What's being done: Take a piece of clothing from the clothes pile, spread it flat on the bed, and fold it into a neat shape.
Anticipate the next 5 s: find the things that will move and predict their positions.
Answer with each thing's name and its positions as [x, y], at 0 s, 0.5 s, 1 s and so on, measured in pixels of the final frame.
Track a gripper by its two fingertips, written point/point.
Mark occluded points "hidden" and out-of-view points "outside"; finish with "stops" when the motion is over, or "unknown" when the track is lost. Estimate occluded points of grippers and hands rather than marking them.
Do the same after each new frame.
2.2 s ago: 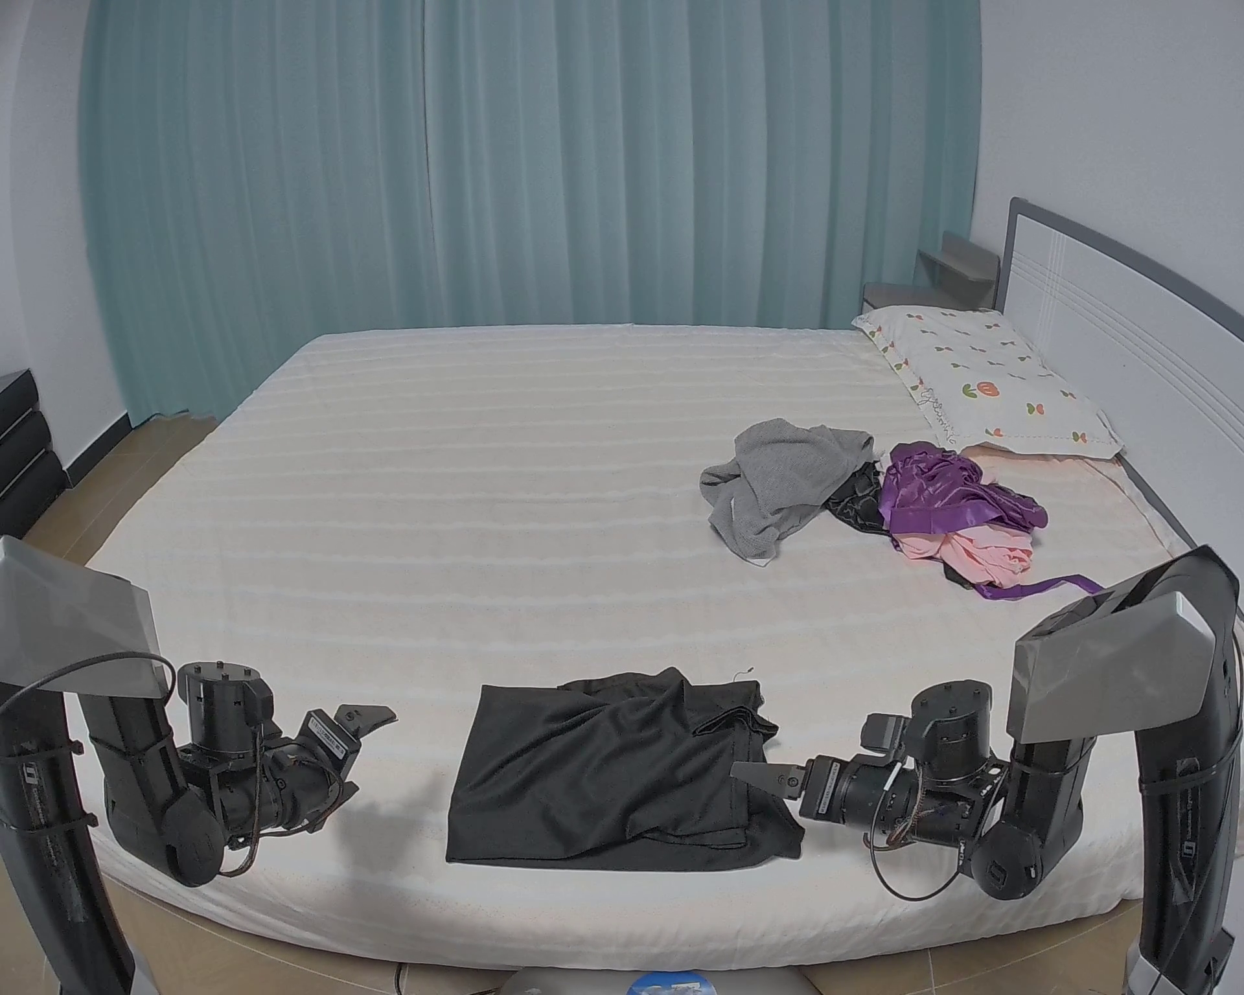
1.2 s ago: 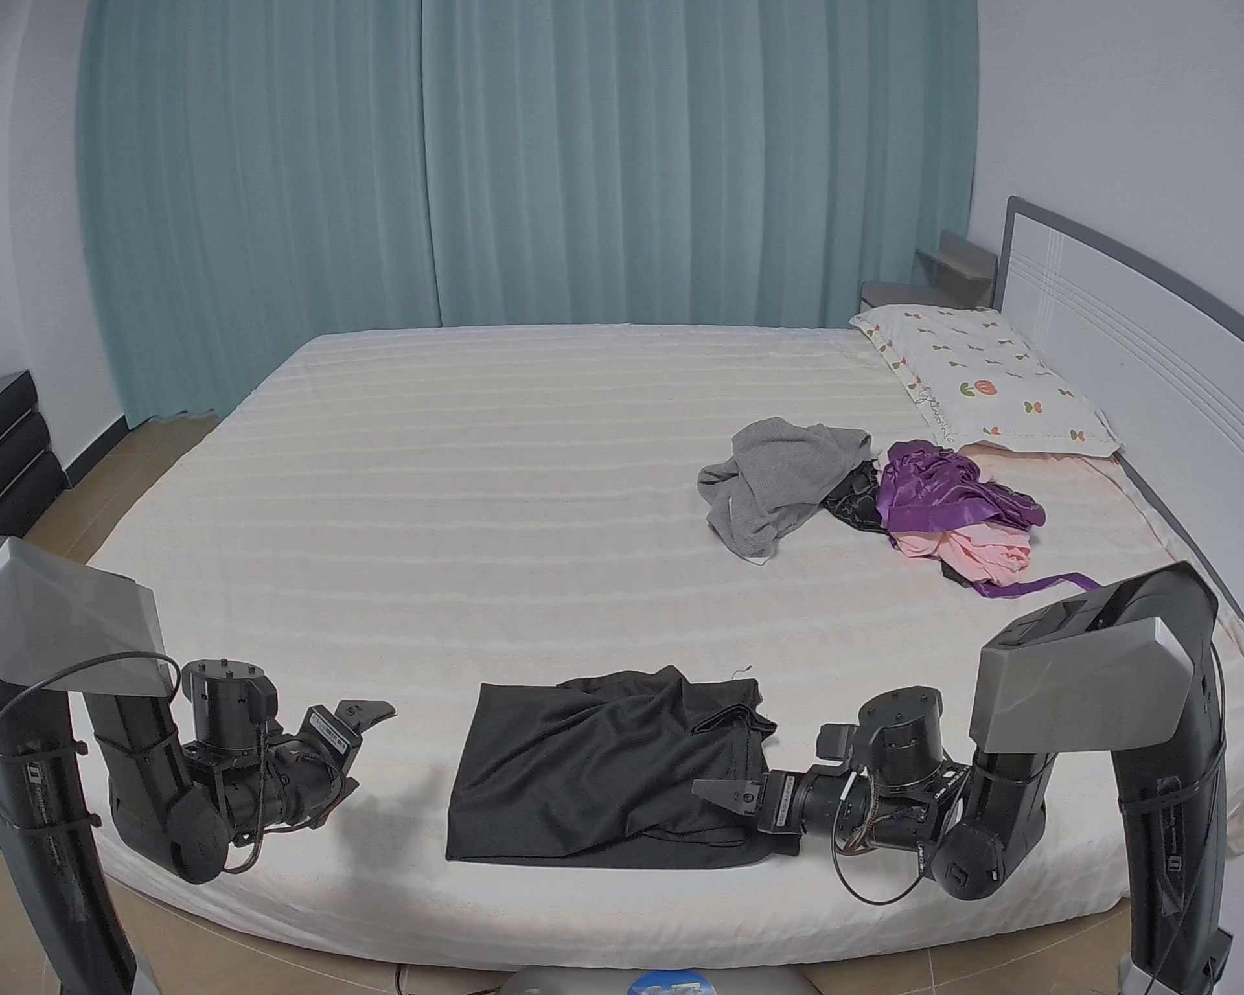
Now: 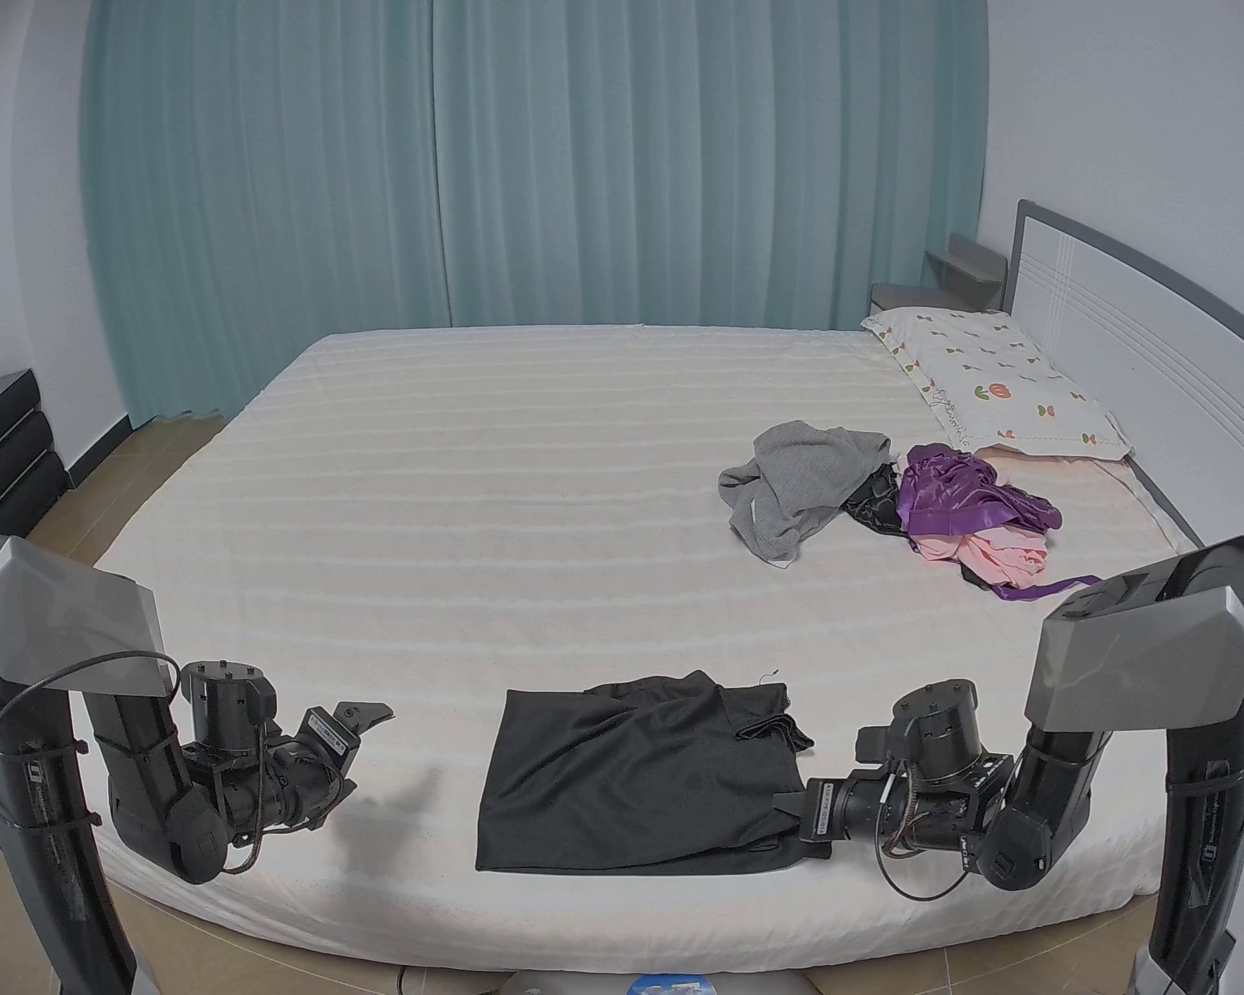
black garment: [647, 781] [652, 781] [653, 781] [655, 808] [653, 813] [653, 811] [653, 810] [653, 810] [653, 810] [652, 796] [651, 782]
robot's right gripper: [778, 798]/[782, 798] [806, 828]/[810, 828] [781, 794]/[851, 788] [796, 703]/[859, 721] [750, 732]/[814, 750] [741, 746]/[807, 762] [782, 736]/[786, 737] [815, 708]/[818, 710] [831, 707]/[834, 708] [796, 695]/[850, 723] [768, 681]/[826, 708]

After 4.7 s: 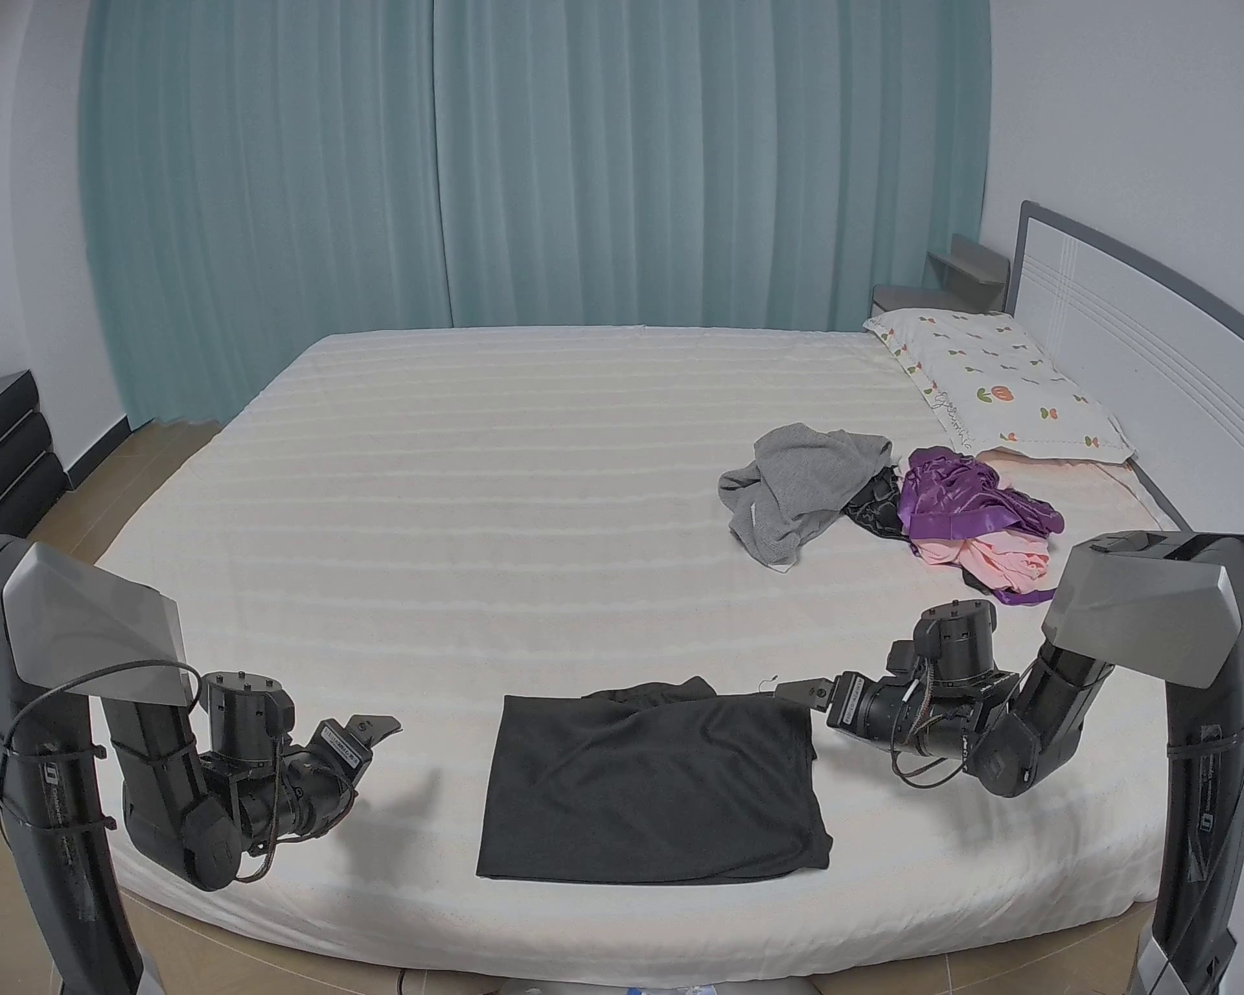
robot's left gripper: [353, 791]/[394, 726] [353, 791]/[395, 726] [353, 791]/[394, 727] [353, 791]/[395, 727] [354, 792]/[396, 727] [353, 793]/[395, 729] [353, 793]/[396, 730] [353, 793]/[396, 730] [356, 788]/[399, 724] [391, 769]/[440, 712] [447, 759]/[513, 724]
robot's right gripper: [781, 691]/[839, 719] [772, 690]/[814, 710] [814, 686]/[817, 688] [812, 688]/[827, 697] [800, 775]/[861, 790] [781, 824]/[830, 827] [825, 839]/[829, 839] [808, 848]/[863, 840] [832, 738]/[888, 759] [841, 689]/[886, 728] [834, 687]/[877, 727]

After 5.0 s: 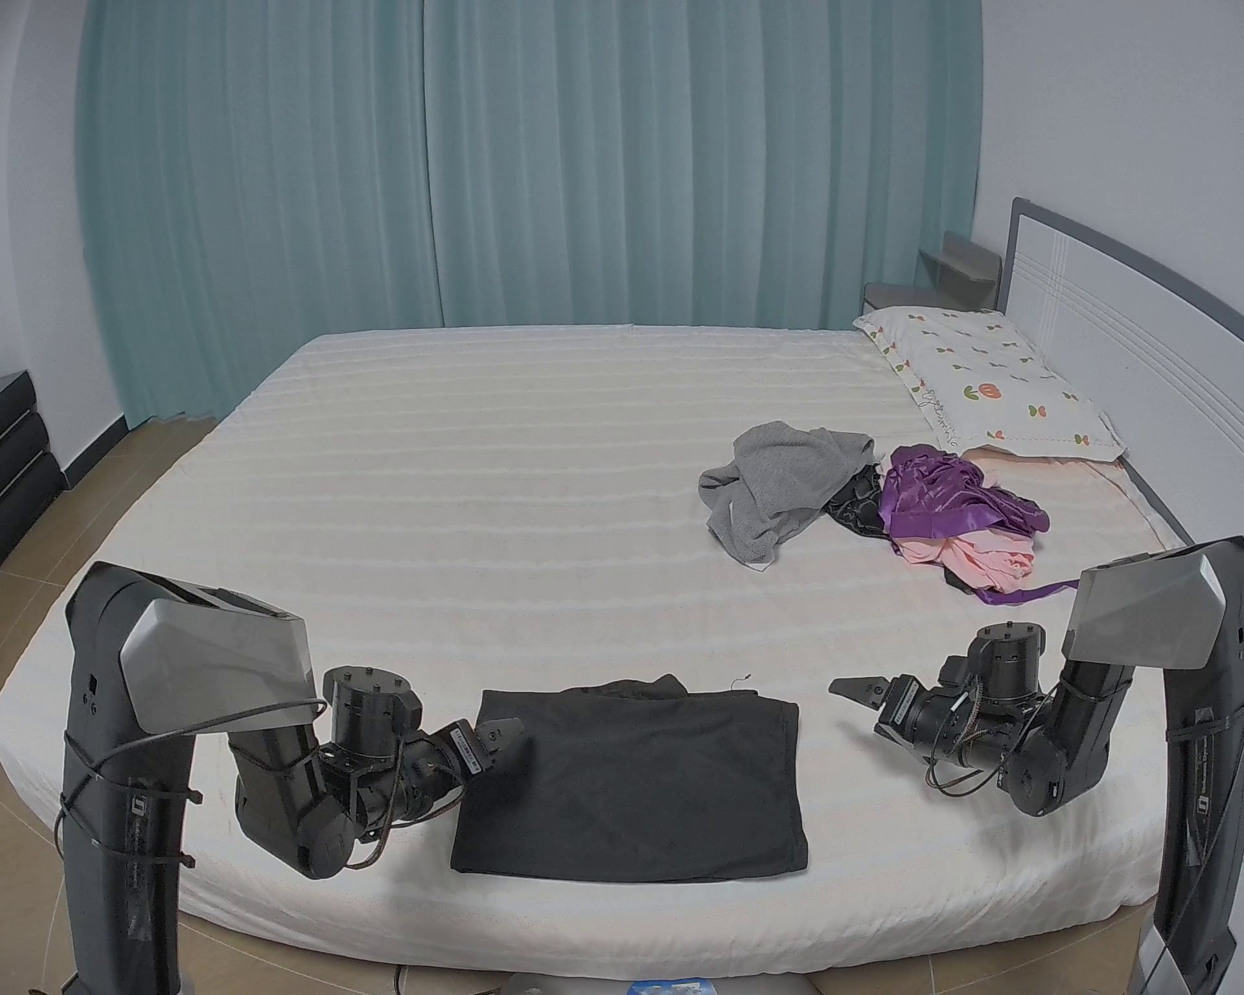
robot's left gripper: [447, 759]/[513, 724] [455, 769]/[527, 742] [489, 763]/[494, 761] [489, 755]/[494, 752] [479, 761]/[483, 758] [472, 761]/[477, 758] [465, 760]/[470, 756] [460, 756]/[464, 753] [458, 756]/[462, 753] [461, 759]/[465, 756] [456, 780]/[494, 752]

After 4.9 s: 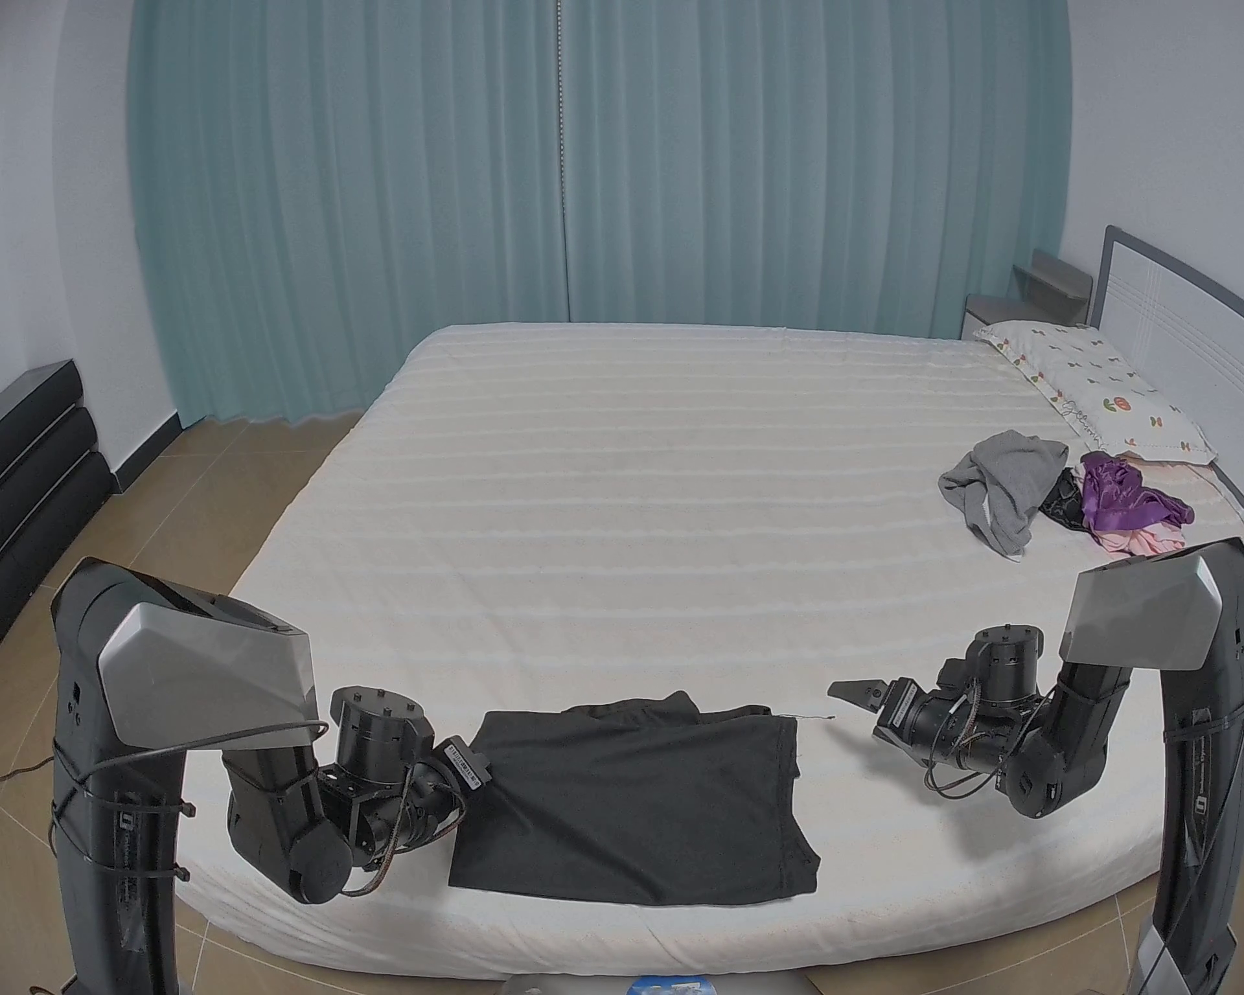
robot's left gripper: [467, 772]/[481, 762] [441, 787]/[501, 735] [419, 758]/[474, 701] [356, 669]/[416, 607] [219, 562]/[293, 494] [34, 613]/[93, 566] outside outside [18, 798]/[98, 834] [58, 819]/[142, 872] [67, 832]/[153, 881]
robot's right gripper: [831, 690]/[875, 730] [831, 692]/[875, 731] [830, 692]/[874, 732] [865, 655]/[916, 696] [968, 559]/[1029, 591] [1108, 657]/[1168, 652] [1209, 789]/outside outside [1191, 813]/outside [1161, 844]/[1231, 796] [1156, 850]/[1224, 800]

